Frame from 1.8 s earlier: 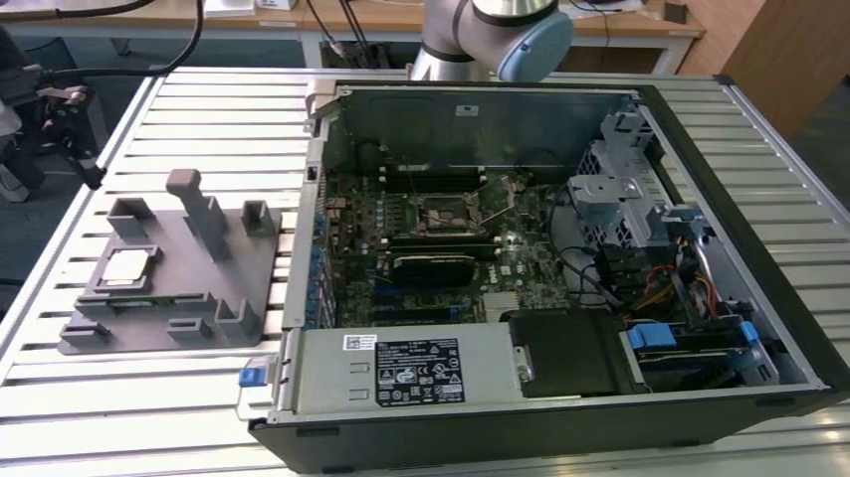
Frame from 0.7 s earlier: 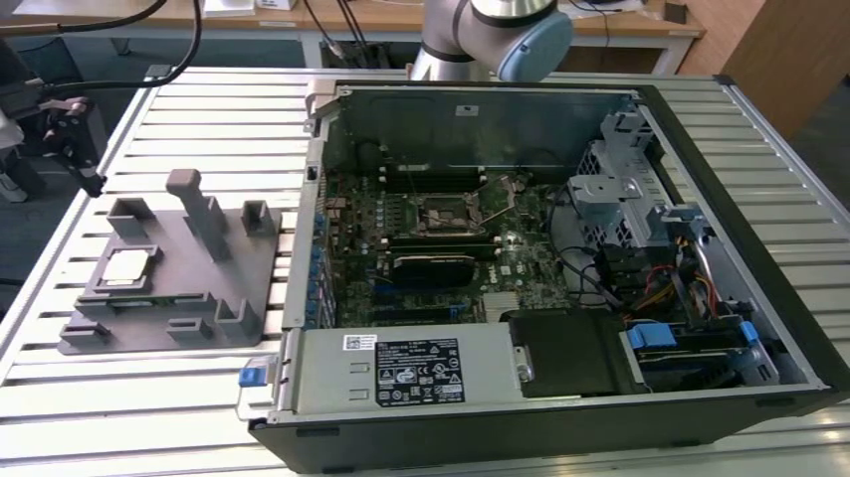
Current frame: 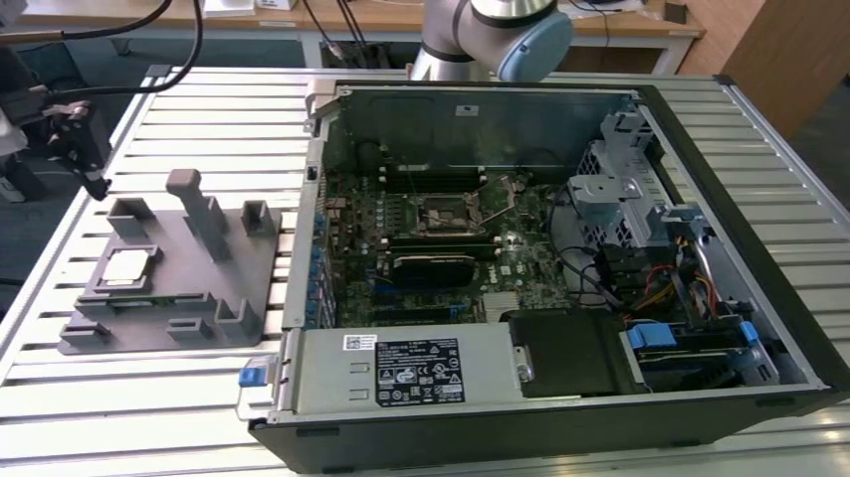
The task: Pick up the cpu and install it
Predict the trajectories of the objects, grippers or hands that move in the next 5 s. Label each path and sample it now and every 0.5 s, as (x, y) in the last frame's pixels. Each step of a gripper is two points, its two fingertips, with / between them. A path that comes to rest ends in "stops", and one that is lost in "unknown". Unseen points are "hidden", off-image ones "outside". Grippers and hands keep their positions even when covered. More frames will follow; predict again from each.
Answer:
gripper: (112, 209)/(59, 211) (118, 211)/(56, 214) (121, 216)/(60, 219) (123, 220)/(63, 223) (126, 224)/(67, 227) (129, 229)/(71, 232) (135, 233)/(71, 236) (138, 239)/(75, 242) (140, 242)/(78, 245) stops

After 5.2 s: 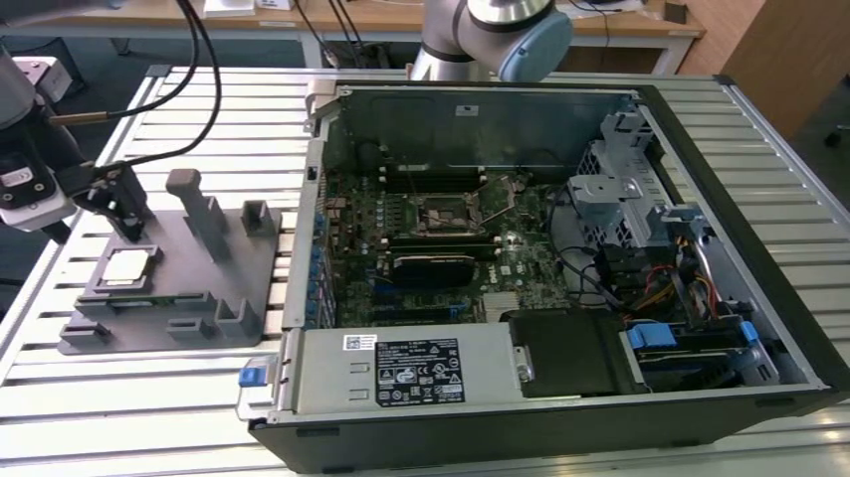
gripper: (144, 247)/(82, 251) (146, 250)/(85, 253) (149, 253)/(88, 257) (151, 256)/(91, 260) (154, 259)/(94, 263) (155, 262)/(96, 266) (157, 264)/(98, 268) (159, 267)/(100, 271) (160, 269)/(102, 273) stops

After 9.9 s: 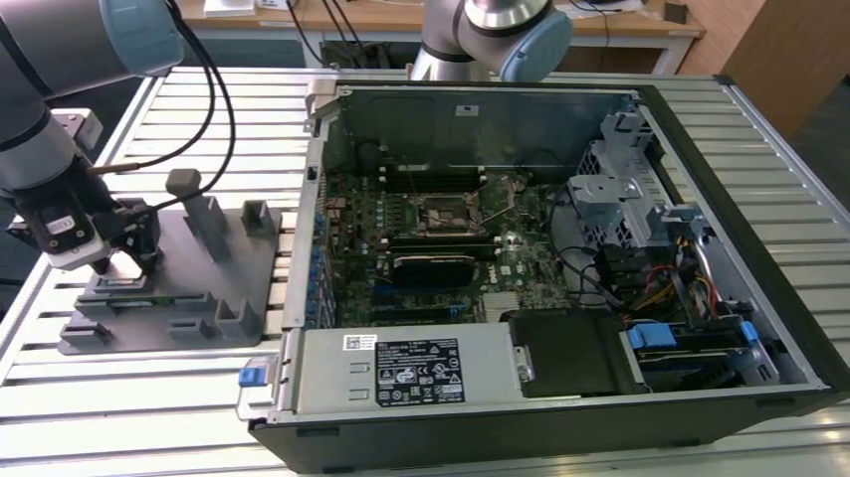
silver CPU chip: (125, 266) (123, 265) (121, 262) (117, 257) (115, 255) (114, 254) (113, 253) (112, 252) (110, 249) (108, 247) (105, 244)
gripper: (156, 277)/(119, 279) (155, 276)/(118, 278) (153, 274)/(116, 276) (152, 272)/(114, 274) (151, 271)/(113, 272) (150, 271)/(113, 272) (150, 271)/(113, 271) (148, 268)/(111, 269) (146, 265)/(108, 266) (144, 263)/(106, 264) (142, 260)/(104, 261)

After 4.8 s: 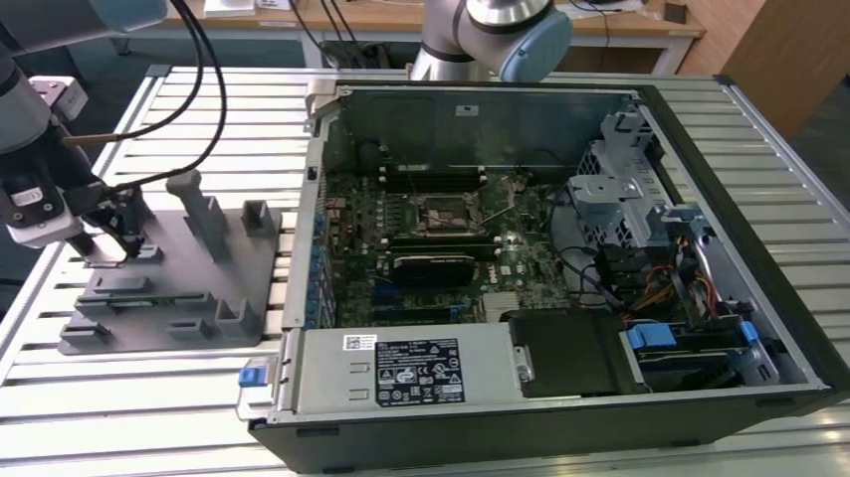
silver CPU chip: (106, 245) (104, 243) (102, 240) (100, 238) (97, 235) (95, 233) (93, 230) (90, 225) (86, 221) (83, 217) (78, 210)
gripper: (143, 261)/(104, 262) (141, 258)/(102, 259) (140, 256)/(101, 256) (139, 254)/(100, 254) (137, 251)/(98, 252) (136, 248)/(96, 249) (133, 245)/(94, 246) (131, 242)/(91, 242) (128, 237)/(87, 237) (125, 232)/(83, 232) (120, 225)/(78, 226)

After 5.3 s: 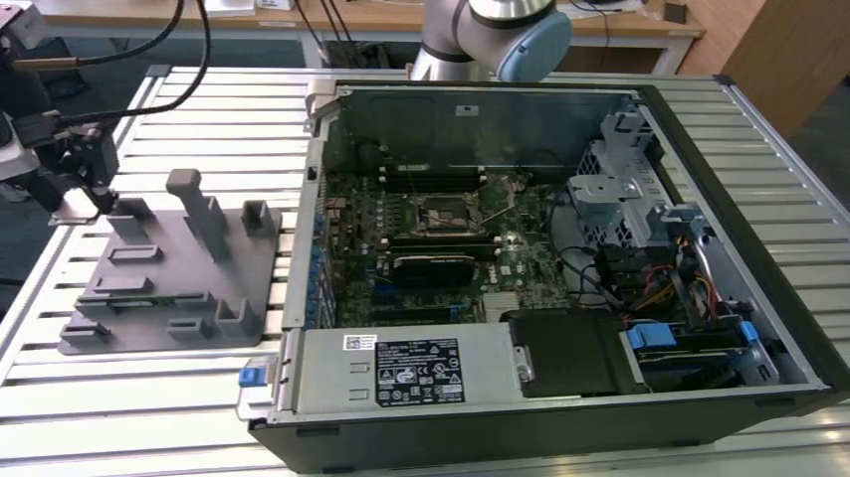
silver CPU chip: (74, 205) (69, 197) (62, 188) (54, 177) (47, 168) (39, 156) (31, 143) (22, 129) (15, 115) stops
gripper: (117, 221)/(75, 221) (112, 213)/(69, 213) (107, 204)/(63, 204) (102, 195)/(57, 195) (96, 185)/(50, 186) (90, 174)/(43, 175) (83, 163)/(35, 163) (76, 151)/(27, 151) (69, 139)/(19, 139) stops

